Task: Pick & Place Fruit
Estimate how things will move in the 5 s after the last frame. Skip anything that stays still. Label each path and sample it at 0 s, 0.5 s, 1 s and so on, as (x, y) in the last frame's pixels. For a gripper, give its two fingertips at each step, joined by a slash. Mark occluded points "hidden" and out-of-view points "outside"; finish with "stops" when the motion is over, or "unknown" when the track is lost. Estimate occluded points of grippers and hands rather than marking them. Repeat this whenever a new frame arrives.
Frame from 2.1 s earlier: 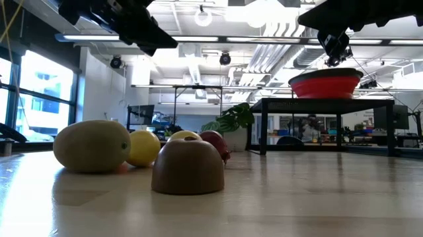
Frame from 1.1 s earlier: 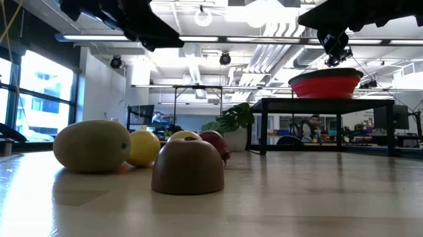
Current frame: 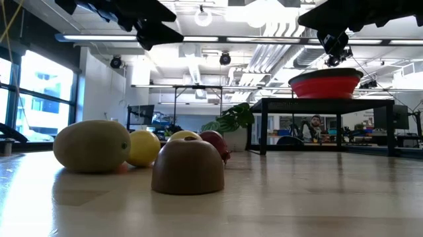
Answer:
red pomegranate: (211, 147) (211, 147) (211, 147) (211, 147) (211, 147) (213, 147) (220, 148) stops
yellow lemon: (184, 147) (184, 147) (184, 147) (184, 147) (184, 147) (181, 147) (169, 147) stops
robot's left gripper: (182, 40)/(176, 22) (198, 52)/(193, 38) (209, 86)/(207, 77) (219, 114)/(219, 103) (215, 141)/(217, 130) (209, 153)/(210, 142) (206, 159)/(208, 149) (212, 156)/(215, 145) (214, 155)/(217, 146) (217, 163)/(220, 155) (216, 163)/(220, 155)
robot's right gripper: (298, 21)/(298, 21) (298, 21)/(298, 21) (300, 27)/(300, 27) (301, 32)/(301, 32) (300, 43)/(300, 43) (299, 47)/(299, 47) stops

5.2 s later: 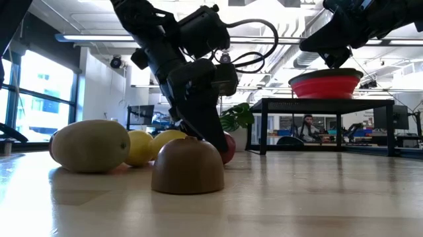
red pomegranate: (219, 148) (219, 148) (220, 147) (224, 136) (239, 86) (252, 38) (250, 13) (249, 9) stops
robot's left gripper: (216, 163)/(219, 155) (216, 163)/(219, 156) (218, 162)/(221, 156) (224, 151)/(226, 144) (241, 96)/(244, 85) (256, 48)/(259, 32) (254, 20)/outside (254, 20)/outside (254, 19)/outside (254, 18)/outside (253, 16)/outside
robot's right gripper: (299, 47)/(299, 47) (299, 47)/(299, 47) (299, 47)/(299, 47) (300, 48)/(299, 48) (305, 44)/(305, 44) (303, 49)/(303, 49) (285, 9)/(285, 9) (280, 4)/(278, 6) (267, 17)/(268, 18) (267, 2)/(270, 3) (258, 14)/(265, 12)

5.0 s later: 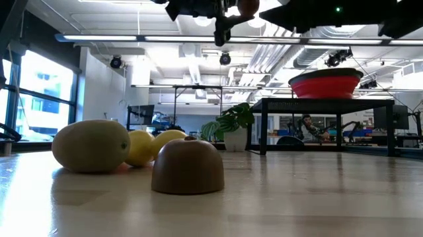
red pomegranate: (249, 5) (248, 5) (248, 5) (248, 5) (248, 5) (248, 5) (248, 5) (248, 7) (250, 12) (263, 25) hidden
robot's left gripper: (253, 16)/outside (253, 17)/outside (253, 16)/outside (253, 15)/outside (253, 15)/outside (253, 15)/outside (253, 19)/outside (253, 25)/outside (254, 29)/(258, 0) (237, 18)/outside (225, 49)/(228, 30)
robot's right gripper: (258, 14)/(265, 12) (249, 4)/outside outside (239, 6)/outside (240, 3)/outside (241, 2)/outside (241, 3)/outside (241, 5)/(247, 0) (241, 11)/(249, 6) (252, 25)/(261, 20) (279, 41)/(292, 35)

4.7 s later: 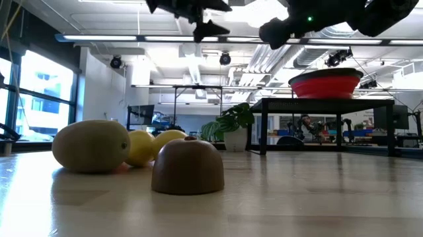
robot's left gripper: (228, 31)/(231, 11) (224, 52)/(227, 33) (223, 52)/(227, 34) (223, 52)/(227, 34) (223, 53)/(227, 37) (224, 51)/(228, 36) (223, 53)/(227, 38) (222, 54)/(227, 40) (220, 57)/(227, 44) (190, 52)/(192, 48) (168, 33)/(168, 31)
robot's right gripper: (261, 33)/(271, 27) (293, 44)/(307, 38) (309, 50)/(324, 44) (310, 53)/(332, 45) (295, 38)/(315, 33) (271, 13)/(286, 16) (249, 18)/(256, 28) (248, 19)/(252, 30) (249, 18)/(250, 26) (250, 31)/(251, 32) (250, 29)/(250, 30)

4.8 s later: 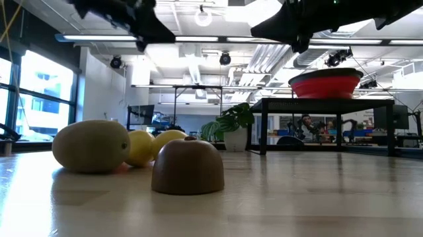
robot's left gripper: (175, 41)/(175, 38) (166, 36)/(166, 33) (165, 38)/(165, 35) (164, 40)/(163, 37) (166, 36)/(166, 33) (165, 38)/(165, 35) (165, 40)/(165, 37) (165, 32)/(164, 28) (165, 32)/(165, 29) (142, 5)/(140, 1) (101, 4)/(98, 0)
robot's right gripper: (251, 31)/(251, 32) (250, 26)/(250, 27) (250, 26)/(250, 27) (250, 26)/(250, 26) (251, 30)/(251, 31) (250, 25)/(250, 26) (245, 25)/(245, 26) (235, 35)/(235, 35) (235, 15)/(235, 15) (236, 5)/(236, 5) (226, 3)/(226, 3)

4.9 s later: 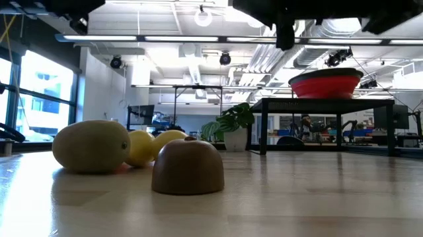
robot's left gripper: (107, 2)/outside (92, 18)/(89, 14) (92, 20)/(88, 16) (92, 20)/(88, 16) (92, 21)/(89, 17) (92, 20)/(89, 17) (92, 20)/(89, 17) (92, 22)/(88, 19) (91, 26)/(87, 23) stops
robot's right gripper: (233, 2)/(233, 2) (216, 9)/(216, 9) (215, 6)/(215, 6) (211, 5)/(211, 5) (211, 3)/(211, 3) outside (175, 3)/(175, 3) (161, 54)/(161, 54) (169, 65)/(169, 69) (168, 54)/(167, 68) (164, 116)/(164, 121)

